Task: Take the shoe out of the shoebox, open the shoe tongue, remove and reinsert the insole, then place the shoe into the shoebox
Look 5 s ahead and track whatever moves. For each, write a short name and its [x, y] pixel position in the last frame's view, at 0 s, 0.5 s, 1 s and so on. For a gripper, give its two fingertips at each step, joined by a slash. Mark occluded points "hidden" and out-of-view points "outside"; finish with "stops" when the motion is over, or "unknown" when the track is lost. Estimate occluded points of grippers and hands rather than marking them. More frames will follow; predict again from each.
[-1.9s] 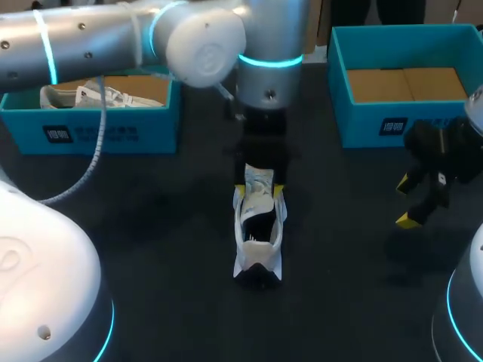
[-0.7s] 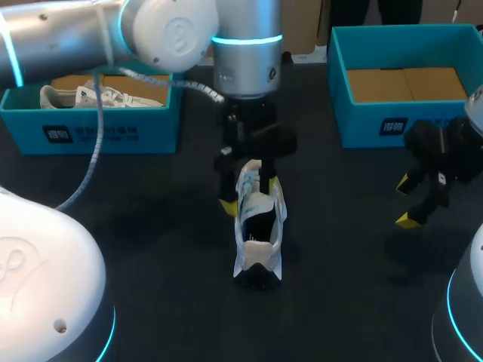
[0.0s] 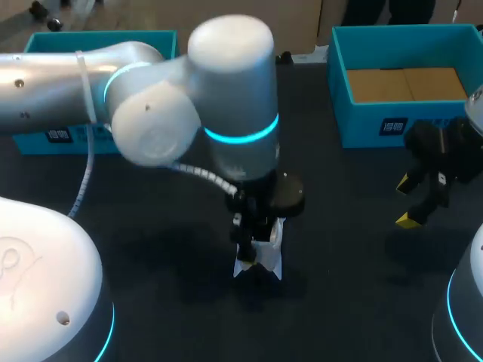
beige and white sneaker: [260, 223] [260, 223] [260, 223] [260, 223] [263, 210] [256, 170] [236, 126] [229, 102] [206, 51] [164, 15] [149, 8]
robot's left gripper: [260, 224]/[250, 261] [258, 234]/[252, 271] [265, 248]/[262, 285] [259, 254]/[258, 287] [261, 265]/[261, 272] [260, 225]/[260, 232] [230, 179]/[229, 185] [223, 143]/[221, 149] [203, 93]/[202, 98] [157, 35]/[156, 40] [139, 26]/[137, 31]

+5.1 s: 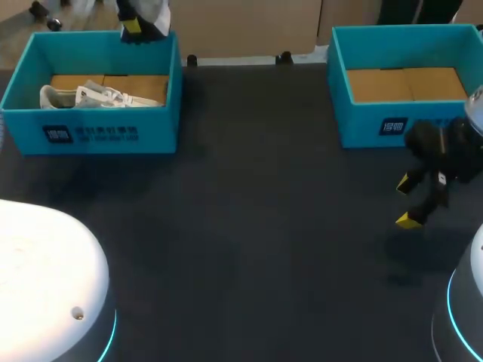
beige and white sneaker: [148, 8] [85, 3] [77, 5] [83, 8] [89, 15] [91, 29] [95, 33] [103, 44] [102, 51] [103, 63] [109, 66]
robot's left gripper: [136, 27]/[135, 32] [72, 8]/[70, 13] [50, 14]/[45, 17] [38, 19]/[31, 21] [28, 19]/[21, 19] [33, 34]/[27, 34] [37, 30]/[30, 29] [47, 45]/[41, 44] [47, 50]/[41, 50] [48, 63]/[41, 62] [54, 66]/[48, 65]

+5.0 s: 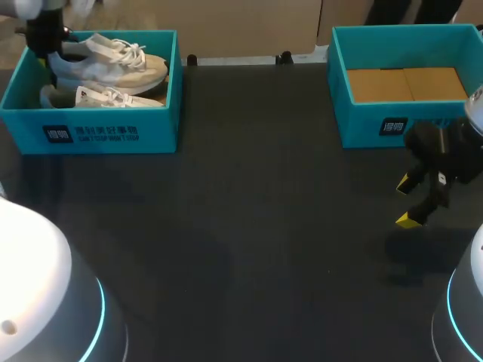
beige and white sneaker: [109, 66] [111, 70] [113, 73] stops
robot's left gripper: [54, 66]/[48, 65] [60, 68]/[53, 67] [62, 73]/[55, 72] [64, 76]/[58, 76] [79, 70]/[50, 69] [70, 51]/[36, 53] [59, 52]/[23, 55] [56, 72]/[19, 74] [60, 96]/[24, 97] [62, 101]/[27, 102] [67, 107]/[32, 108]

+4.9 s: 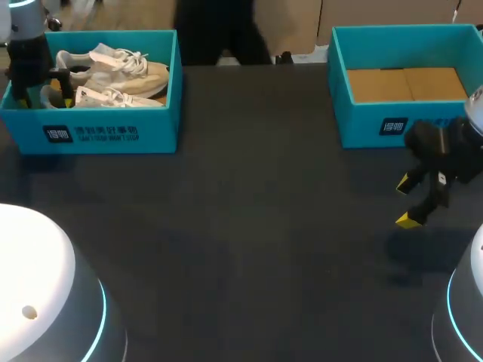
white sneaker with black logo: [102, 106] [102, 106] [101, 107] [98, 104] [86, 81] [79, 67] [71, 45] [78, 46] [107, 80] [152, 131] [184, 161]
robot's left gripper: [67, 107]/[32, 107] [66, 112]/[32, 112] [61, 120]/[39, 119] [51, 117]/[42, 117] [32, 87]/[25, 87] [21, 65]/[13, 66] [15, 54]/[7, 55] outside [32, 81]/[22, 80] [76, 119]/[67, 119] [112, 150]/[103, 149]

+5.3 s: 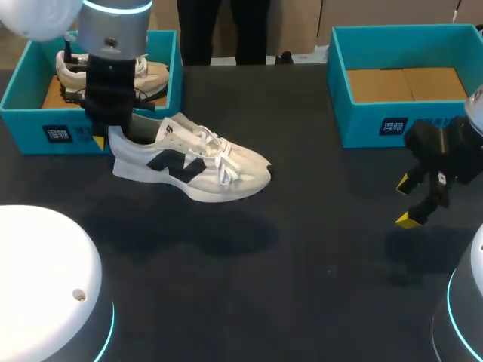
white sneaker with black logo: [189, 159] [211, 183] [233, 206] [250, 225] [264, 247] [272, 254] [276, 259] stops
robot's left gripper: [114, 148]/[105, 147] [151, 185]/[142, 185] [157, 196]/[148, 196] [178, 214]/[169, 214] [193, 225]/[185, 224] [202, 231]/[194, 230] [207, 236]/[199, 235] [220, 238]/[200, 236] [226, 218]/[181, 224] [199, 197]/[157, 221] [178, 188]/[149, 222]

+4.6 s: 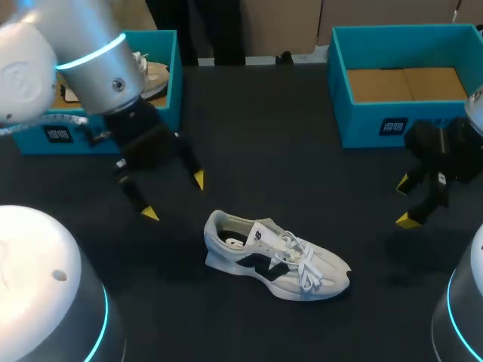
robot's left gripper: [198, 192]/[158, 219] [173, 190]/[146, 225] [159, 199]/[141, 235] [155, 194]/[140, 229] [149, 213]/[139, 248] [148, 218]/[141, 251] [168, 214]/[159, 248] [180, 208]/[168, 240] [194, 208]/[180, 238] [203, 214]/[188, 243] [213, 219]/[198, 248]

